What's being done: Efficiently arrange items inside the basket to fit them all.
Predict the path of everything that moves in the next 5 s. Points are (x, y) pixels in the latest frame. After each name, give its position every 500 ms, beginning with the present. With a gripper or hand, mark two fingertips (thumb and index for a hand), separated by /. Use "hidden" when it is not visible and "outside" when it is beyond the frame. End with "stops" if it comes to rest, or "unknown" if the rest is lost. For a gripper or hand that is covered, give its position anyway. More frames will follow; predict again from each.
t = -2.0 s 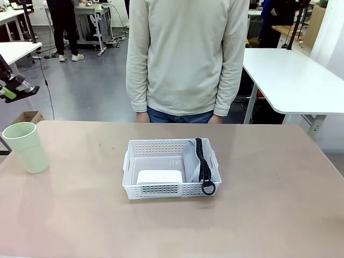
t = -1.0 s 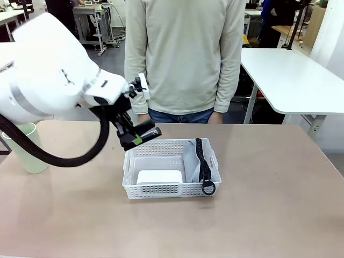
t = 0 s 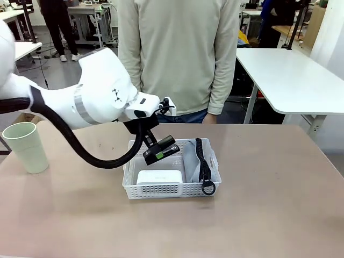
black stapler: (161, 150) (161, 158) (161, 160) (160, 160) (160, 160) (160, 160) (160, 161) (160, 166) (161, 170) stops
hand on the left: (144, 131)/(140, 138) (145, 131)/(141, 138) (146, 131)/(142, 138) (147, 130)/(143, 138) (148, 130)/(144, 137) (160, 110)/(160, 115) (154, 142)/(155, 149) (156, 160)/(160, 168) (154, 159)/(156, 166) (148, 106)/(145, 107) (131, 135)/(127, 142)
hand on the right: (202, 128)/(204, 137) (203, 130)/(205, 138) (204, 130)/(206, 138) (203, 129)/(205, 137) (202, 128)/(204, 135) (183, 103)/(184, 108) (166, 143)/(166, 153) (168, 161)/(168, 169) (171, 157)/(170, 165) (186, 95)/(185, 101) (199, 126)/(202, 133)
robot's left gripper: (161, 157)/(158, 152) (161, 165)/(158, 160) (162, 168)/(157, 158) (163, 168)/(156, 156) (163, 155)/(155, 141) (116, 112)/(114, 99) outside/(4, 74) outside outside outside outside

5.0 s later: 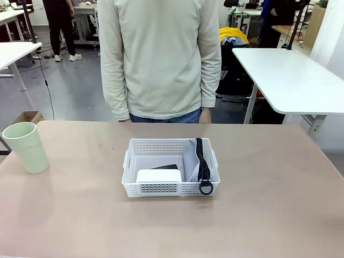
hand on the left: (131, 135)/(127, 142) (128, 135)/(124, 142) (126, 137)/(123, 144) (132, 137)/(128, 144) (147, 138)/(144, 145) (150, 137)/(147, 144) (151, 134)/(147, 141) stops
hand on the right: (199, 126)/(202, 133) (200, 126)/(203, 133) (202, 128)/(204, 135) (204, 131)/(206, 139) (216, 131)/(218, 138) (217, 133)/(218, 140) (215, 131)/(217, 139) (214, 130)/(216, 138) stops
robot's left gripper: outside outside outside outside outside/(10, 145) outside/(12, 151) outside/(11, 151) (4, 172)/(18, 157) (17, 173)/(29, 156) (24, 173)/(35, 155) (30, 167)/(40, 149)

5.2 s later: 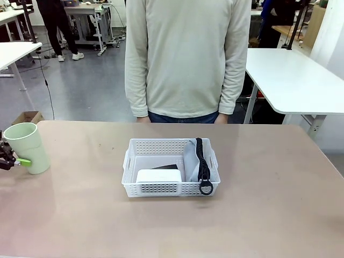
light green cup: (28, 148) (28, 148) (28, 149) (22, 141) (14, 114) (12, 100) (38, 111) (77, 122) (110, 127) (131, 133) (146, 137)
robot's left gripper: (31, 164)/(40, 147) (28, 160)/(39, 142) (37, 152)/(40, 148) (24, 153)/(33, 137) (12, 101)/(15, 93) (16, 97)/(16, 92) (35, 110)/(35, 106) (103, 122)/(96, 122) (113, 123)/(105, 123) (134, 142)/(133, 128) (152, 146)/(158, 131)

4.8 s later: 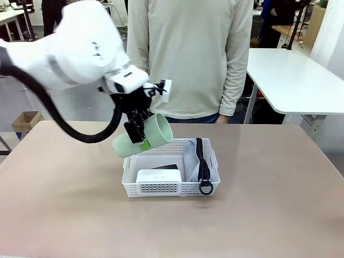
light green cup: (144, 137) (150, 136) (155, 135) (158, 139) (158, 144) (158, 149) (158, 151) (160, 154) stops
robot's left gripper: (147, 148)/(152, 133) (162, 146)/(164, 131) (161, 144)/(165, 129) (162, 152)/(164, 136) (162, 158)/(163, 142) (162, 162)/(161, 146) (163, 163)/(162, 148) (163, 164)/(163, 146) (163, 162)/(163, 145) (165, 146)/(165, 128) (125, 112)/(124, 94)

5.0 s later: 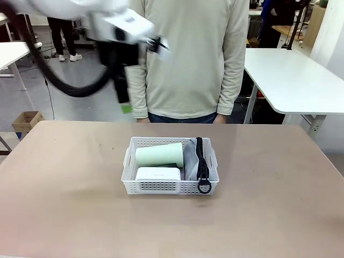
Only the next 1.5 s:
robot's left gripper: (125, 112)/(124, 94) (29, 141)/(33, 131) (10, 139)/(17, 131) (16, 141)/(21, 132)

